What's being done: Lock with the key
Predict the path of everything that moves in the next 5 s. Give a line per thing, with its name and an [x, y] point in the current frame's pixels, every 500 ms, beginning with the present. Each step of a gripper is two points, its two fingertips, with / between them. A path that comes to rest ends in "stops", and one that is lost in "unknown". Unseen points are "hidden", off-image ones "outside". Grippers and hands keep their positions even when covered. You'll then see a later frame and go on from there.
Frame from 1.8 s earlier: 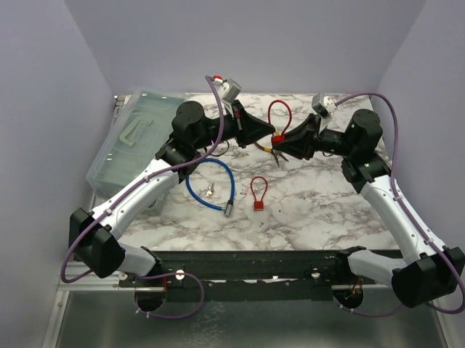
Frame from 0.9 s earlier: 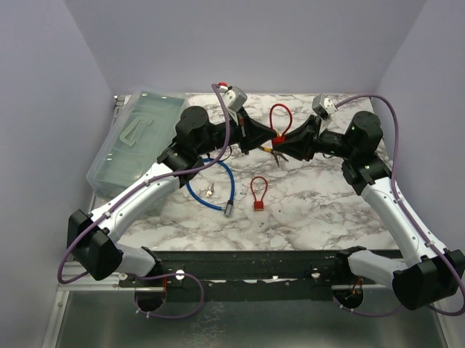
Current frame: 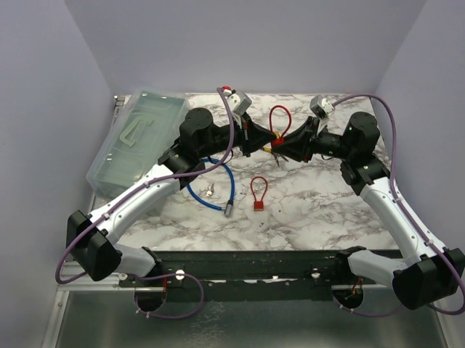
red cable padlock: [280, 127] [279, 125] [279, 128] [279, 128] [278, 125] [278, 125] [280, 125] [280, 121] [287, 110] [294, 103] [298, 99]
small silver keys: hidden hidden hidden hidden hidden hidden hidden hidden [272, 132] [281, 132] [285, 130]
robot's left gripper: [277, 138]/[277, 138] [276, 138]/[276, 138] [275, 137]/[275, 137] [271, 139]/[274, 142] [261, 122]/[267, 131] [269, 128]/[273, 132] [277, 137]/[277, 137] [274, 135]/[279, 142] [263, 127]/[269, 133] [281, 136]/[285, 139] [285, 129]/[288, 132]
robot's right gripper: [274, 145]/[275, 141] [272, 144]/[273, 141] [273, 144]/[275, 140] [274, 147]/[275, 143] [274, 147]/[275, 143] [273, 148]/[274, 144] [273, 146]/[274, 143] [273, 145]/[274, 142] [279, 129]/[281, 128] [283, 121]/[284, 120] [283, 120]/[284, 119]

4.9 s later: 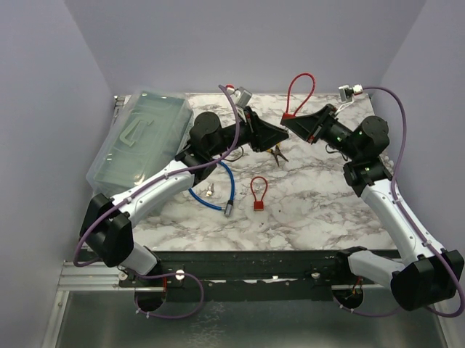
red cable padlock: [298, 99] [297, 99] [297, 99] [298, 99] [300, 97] [301, 96] [299, 98] [289, 112] [284, 122] [284, 128] [285, 132]
small silver keys: [286, 130] [284, 129] [284, 129] [285, 129] [286, 129] [285, 132] [286, 136] [282, 148] [279, 156] [278, 159] [278, 162]
robot's left gripper: [285, 130]/[288, 134] [281, 129]/[285, 133] [282, 127]/[285, 131] [284, 127]/[286, 129] [285, 126]/[285, 126] [286, 128]/[286, 128] [282, 130]/[283, 134] [271, 111]/[275, 119] [286, 125]/[289, 131] [290, 129]/[290, 129] [291, 135]/[291, 135]
robot's right gripper: [283, 120]/[285, 119] [283, 120]/[285, 119] [283, 120]/[285, 120] [283, 121]/[285, 120] [284, 119]/[285, 119] [285, 119]/[285, 118] [284, 121]/[284, 119] [278, 141]/[278, 139] [277, 145]/[277, 142] [276, 151]/[276, 145] [276, 154]/[275, 147]

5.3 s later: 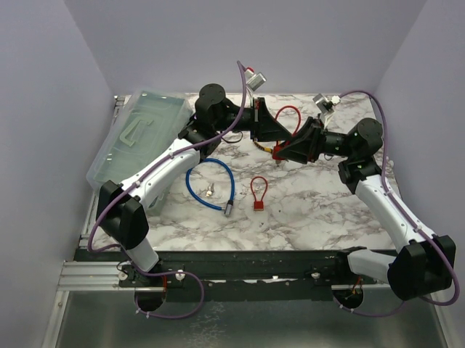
red cable padlock: [286, 133] [292, 121] [298, 109] [299, 108] [299, 109] [296, 109] [294, 109] [293, 113] [290, 124] [283, 133] [281, 134]
small silver keys: [278, 163] [279, 154] [280, 141] [280, 142] [281, 144] [281, 144] [281, 143] [282, 146] [283, 156] [279, 165] [278, 166]
robot's left gripper: [291, 134]/[291, 135] [277, 117]/[282, 122] [271, 131]/[274, 136] [281, 137]/[283, 139] [284, 137]/[285, 138] [284, 140]/[284, 140] [284, 142]/[284, 142] [280, 151]/[281, 156] [273, 126]/[275, 134] [287, 133]/[289, 137] [291, 136]/[291, 137]
robot's right gripper: [276, 152]/[275, 148] [277, 144]/[277, 142] [284, 123]/[284, 121] [284, 123]/[284, 121] [284, 126]/[284, 124] [284, 125]/[284, 123] [283, 125]/[283, 124] [286, 121]/[286, 119] [281, 142]/[281, 140] [276, 152]/[275, 150] [274, 153]/[273, 150]

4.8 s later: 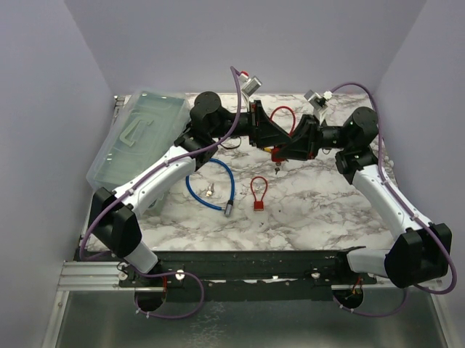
red cable padlock: [281, 134] [280, 133] [269, 118] [267, 113] [264, 110] [257, 103] [264, 130] [279, 172] [286, 188] [291, 194] [291, 195]
small silver keys: [278, 167] [279, 164] [274, 151] [273, 146] [271, 144] [270, 155] [289, 158] [305, 157] stops
robot's left gripper: [290, 135]/[292, 138] [291, 136]/[291, 136] [278, 115]/[278, 115] [277, 110]/[277, 110] [277, 109]/[277, 109] [265, 97]/[265, 97] [269, 125]/[269, 125] [290, 178]/[291, 178] [293, 188]/[293, 188] [290, 193]/[300, 188] [282, 185]/[302, 179]
robot's right gripper: [274, 153]/[273, 150] [274, 153]/[273, 150] [274, 153]/[273, 143] [272, 145]/[272, 139] [269, 143]/[269, 143] [269, 155]/[269, 155] [285, 153]/[285, 153] [309, 152]/[310, 152] stops

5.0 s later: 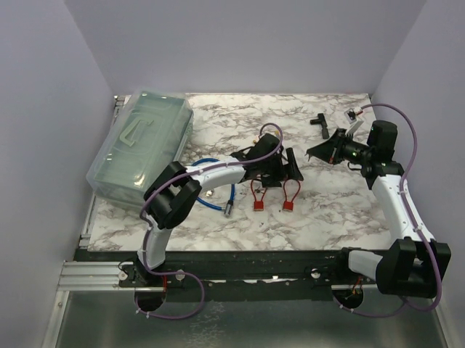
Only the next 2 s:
small silver keys: [308, 155] [298, 170] [289, 185] [290, 189] [289, 190]
robot's left gripper: [282, 185]/[302, 179] [261, 145]/[281, 147] [209, 122]/[230, 125] [189, 117]/[210, 117] [185, 120]/[207, 120]
robot's right gripper: [310, 150]/[310, 150] [299, 166]/[299, 166] [289, 180]/[290, 180] [290, 187]/[292, 187] [287, 178]/[298, 176]

